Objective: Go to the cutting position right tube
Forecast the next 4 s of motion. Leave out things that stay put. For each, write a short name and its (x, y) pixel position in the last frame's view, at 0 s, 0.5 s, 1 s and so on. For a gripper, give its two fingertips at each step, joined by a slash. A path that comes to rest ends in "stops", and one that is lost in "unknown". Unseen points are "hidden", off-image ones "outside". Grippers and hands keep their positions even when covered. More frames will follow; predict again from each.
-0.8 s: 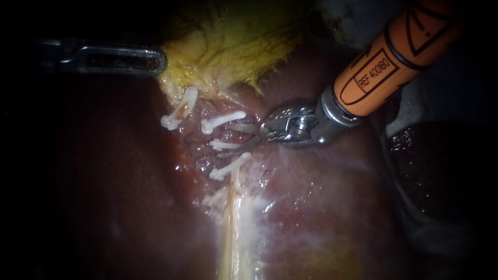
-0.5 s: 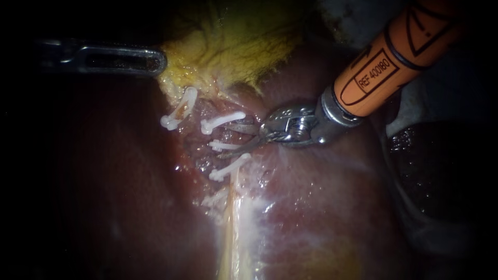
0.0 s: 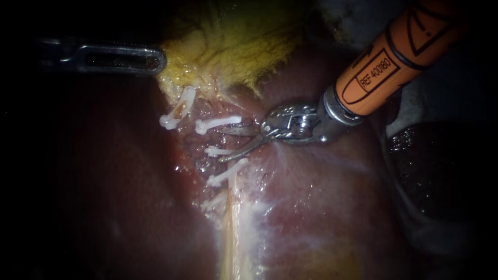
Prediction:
white surgical clip: (218, 123) (212, 124) (211, 124) (210, 124) (209, 124) (207, 125) (206, 125) stops
white surgical clip: (221, 152) (219, 160) stops
white surgical clip: (228, 173) (226, 182) (225, 183) (224, 185) stops
right gripper: (217, 129)/(218, 160) (217, 133)/(226, 165) (221, 133)/(230, 164) (226, 132)/(234, 163) (230, 132)/(238, 162) (212, 141)/(223, 165) (190, 148)/(206, 170) (176, 149)/(194, 171) (168, 146)/(189, 169)

